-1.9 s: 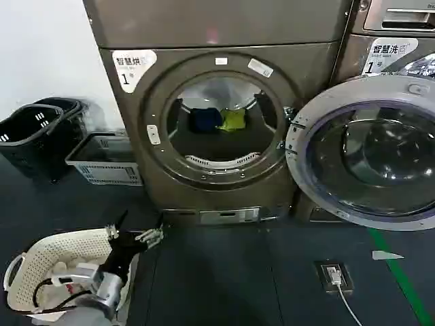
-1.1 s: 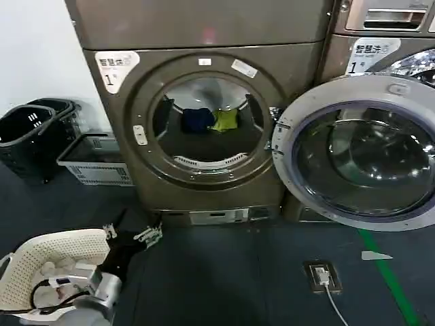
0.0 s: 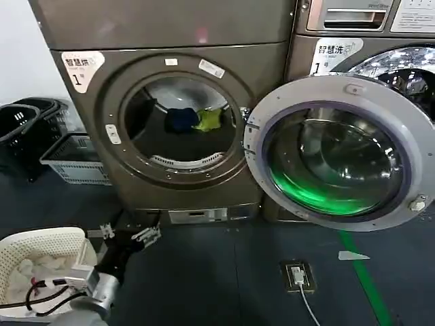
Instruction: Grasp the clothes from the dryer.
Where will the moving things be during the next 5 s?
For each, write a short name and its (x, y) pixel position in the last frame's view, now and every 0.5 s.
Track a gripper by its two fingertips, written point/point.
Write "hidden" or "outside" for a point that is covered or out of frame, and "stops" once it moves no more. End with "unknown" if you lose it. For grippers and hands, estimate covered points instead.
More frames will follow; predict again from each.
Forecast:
dark blue cloth: (181, 120) (174, 120) (173, 121) (172, 126) (170, 131) (168, 136) (166, 141) (163, 147) (162, 151) hidden hidden
black two-finger gripper: (123, 208)/(160, 210) (122, 207)/(159, 208) (121, 203)/(158, 205) (121, 201)/(158, 204) (120, 201)/(158, 204) (120, 200)/(157, 203) (121, 199)/(158, 202) (120, 199)/(157, 201) stops

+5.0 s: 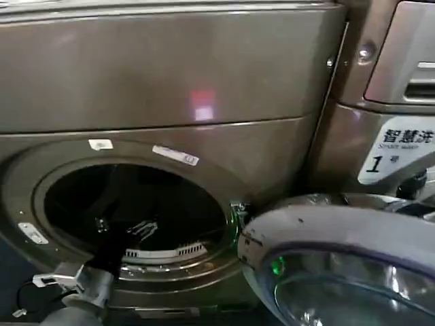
black two-finger gripper: (117, 198)/(155, 200) (111, 208)/(146, 209) (104, 217)/(138, 218) (104, 203)/(135, 205) (108, 188)/(138, 190) (113, 190)/(139, 192) (115, 194)/(140, 197) (118, 198)/(140, 201) (117, 200)/(139, 203) (120, 203)/(135, 204) (126, 202)/(130, 203)

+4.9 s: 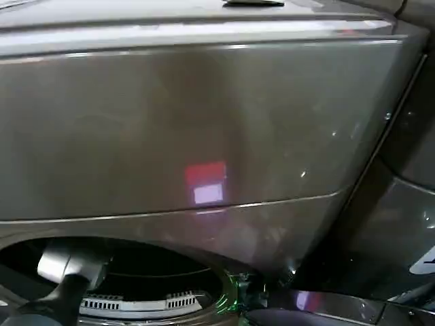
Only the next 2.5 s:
black two-finger gripper: (126, 203)/(130, 204) (126, 200)/(130, 200) (128, 192)/(133, 193) (132, 188)/(136, 188) stops

